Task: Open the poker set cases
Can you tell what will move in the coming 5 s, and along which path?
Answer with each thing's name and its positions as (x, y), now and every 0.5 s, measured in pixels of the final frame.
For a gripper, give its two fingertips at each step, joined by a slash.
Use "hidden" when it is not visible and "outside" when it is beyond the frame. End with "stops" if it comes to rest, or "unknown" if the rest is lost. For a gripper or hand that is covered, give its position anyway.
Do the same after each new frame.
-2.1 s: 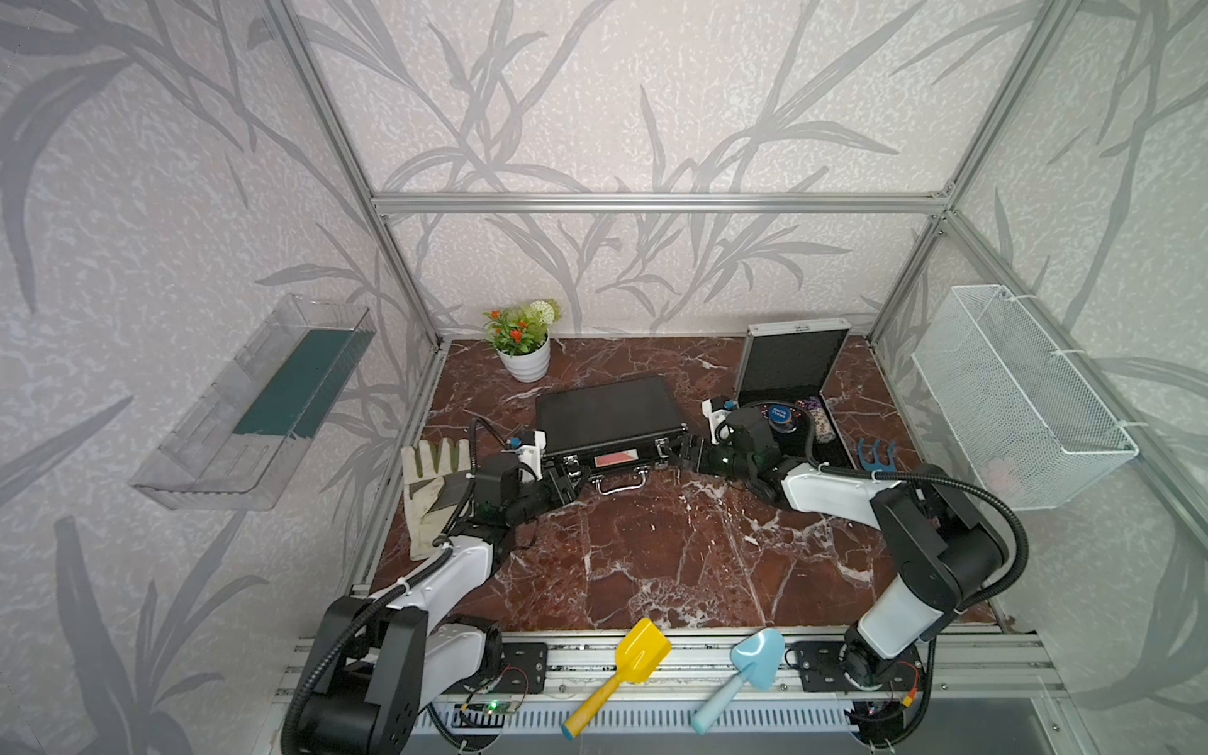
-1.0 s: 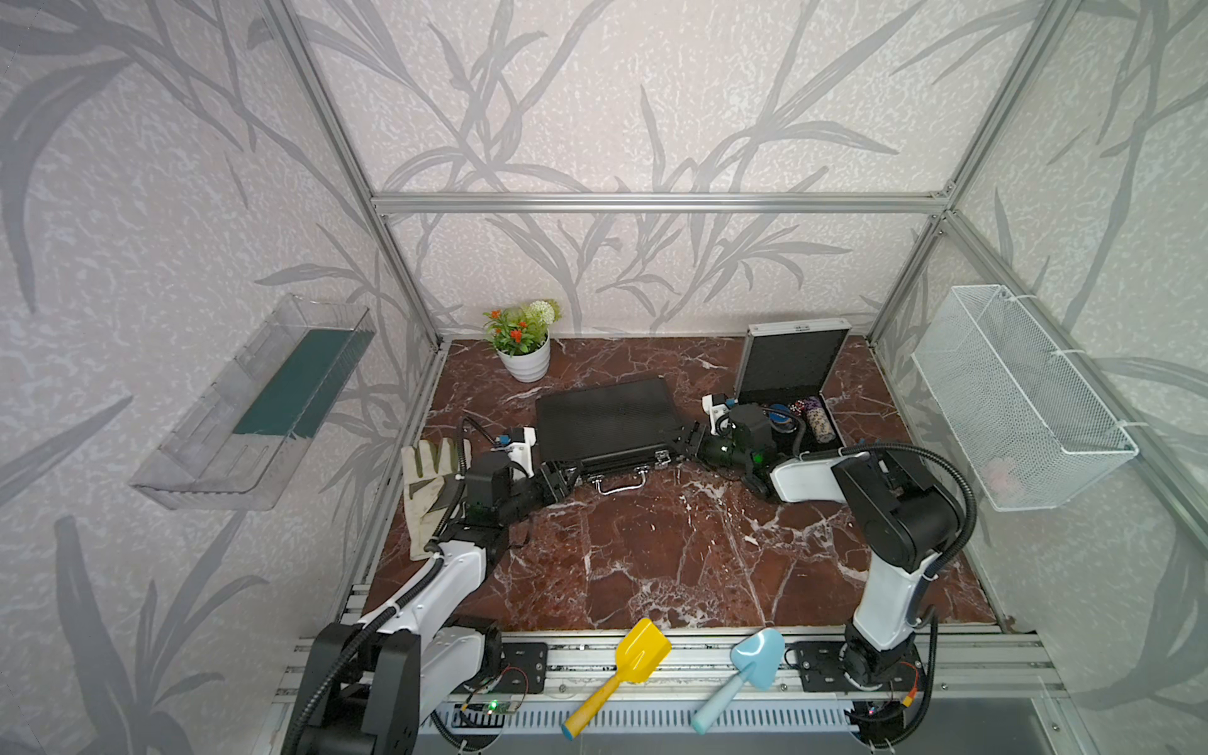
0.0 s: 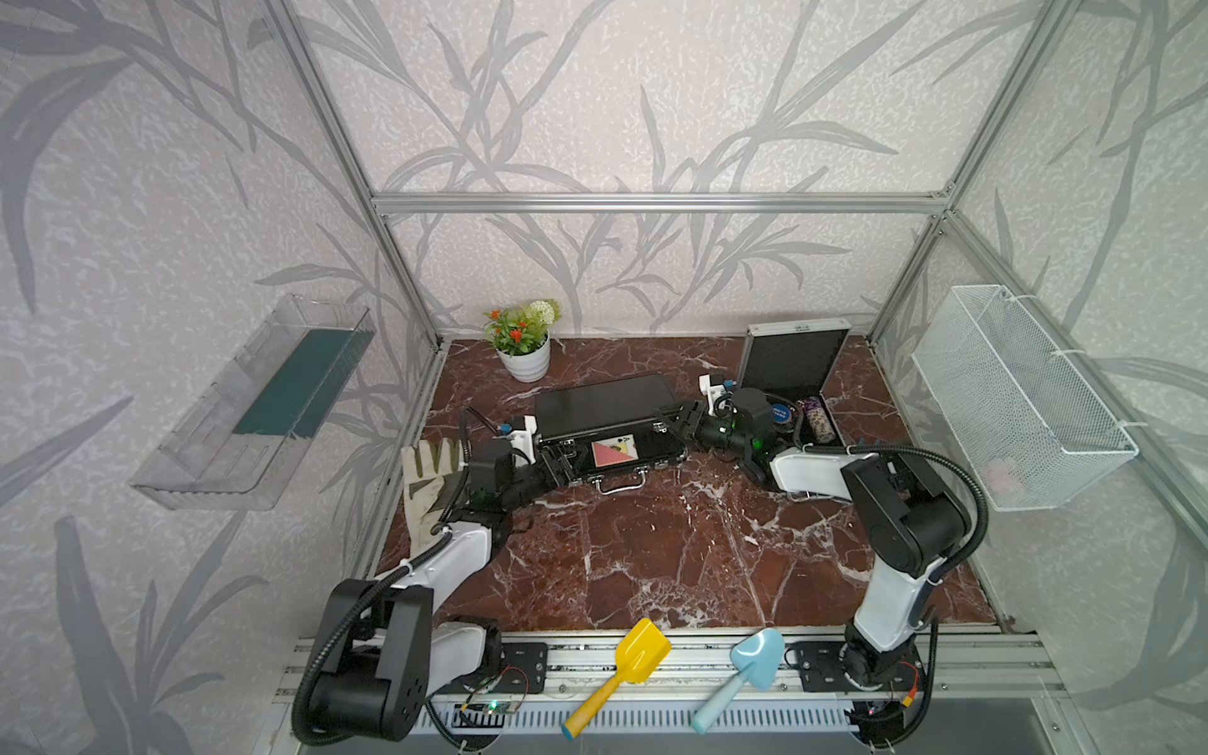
left gripper: (572, 453)/(579, 470) (569, 443)/(577, 461) (565, 438)/(574, 457) (559, 435)/(568, 455) (551, 431)/(562, 452) (548, 418)/(559, 449) (551, 410)/(559, 447) (546, 410)/(557, 447) (538, 408)/(551, 447) (531, 395)/(544, 435) (531, 381)/(538, 420)
right gripper: (676, 410)/(672, 430) (674, 410)/(670, 430) (672, 408)/(669, 429) (672, 408)/(670, 428) (673, 408)/(671, 428) (676, 409)/(672, 430) (674, 411)/(672, 432) (672, 415)/(670, 434) (677, 410)/(675, 432) (672, 387)/(669, 406) (657, 357)/(654, 376)

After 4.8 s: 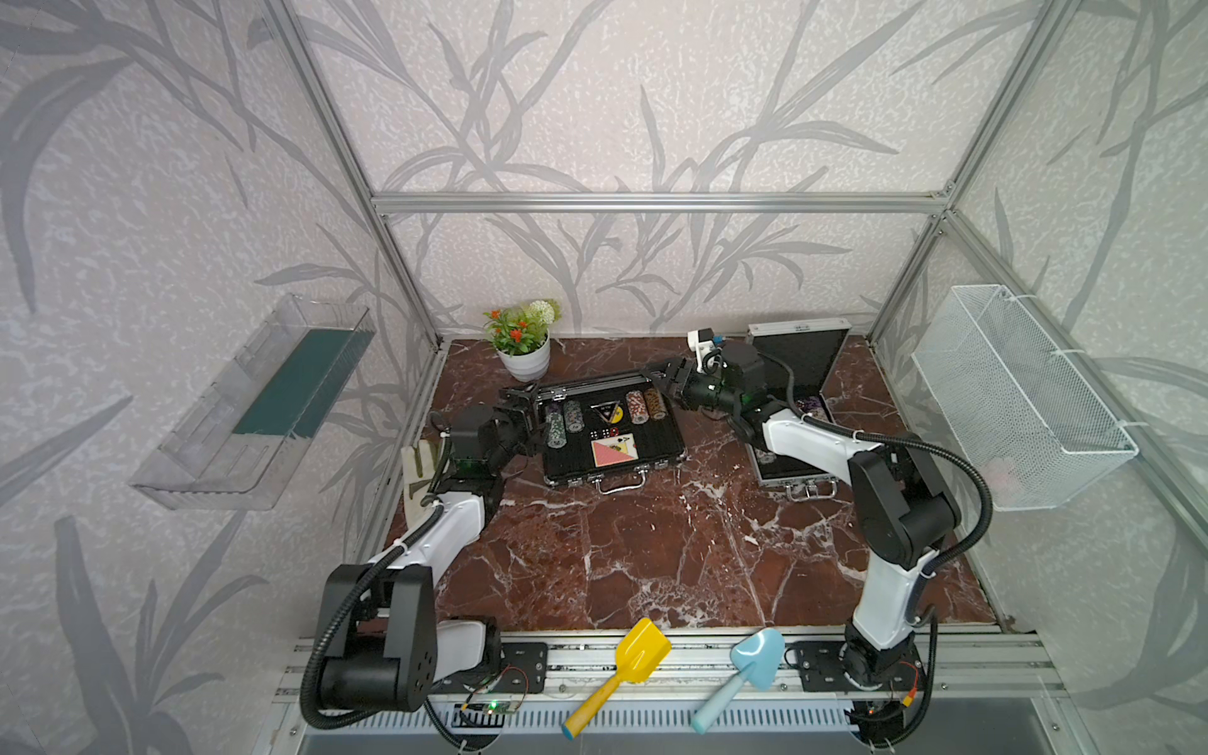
large black poker case: (608, 427) (605, 415) (603, 400) (602, 389) stops
left gripper: (534, 387)/(544, 427) (526, 373)/(531, 410) (519, 369)/(521, 402) (516, 380)/(516, 408) (511, 389)/(516, 411) (503, 400)/(515, 420) (501, 418)/(515, 438) (505, 429)/(519, 445) stops
right gripper: (661, 366)/(657, 385) (651, 343)/(650, 363) (643, 326)/(644, 345) (636, 322)/(640, 339) (638, 329)/(646, 347) (713, 386)/(719, 406) (781, 442)/(785, 461) (788, 458)/(793, 475) stops

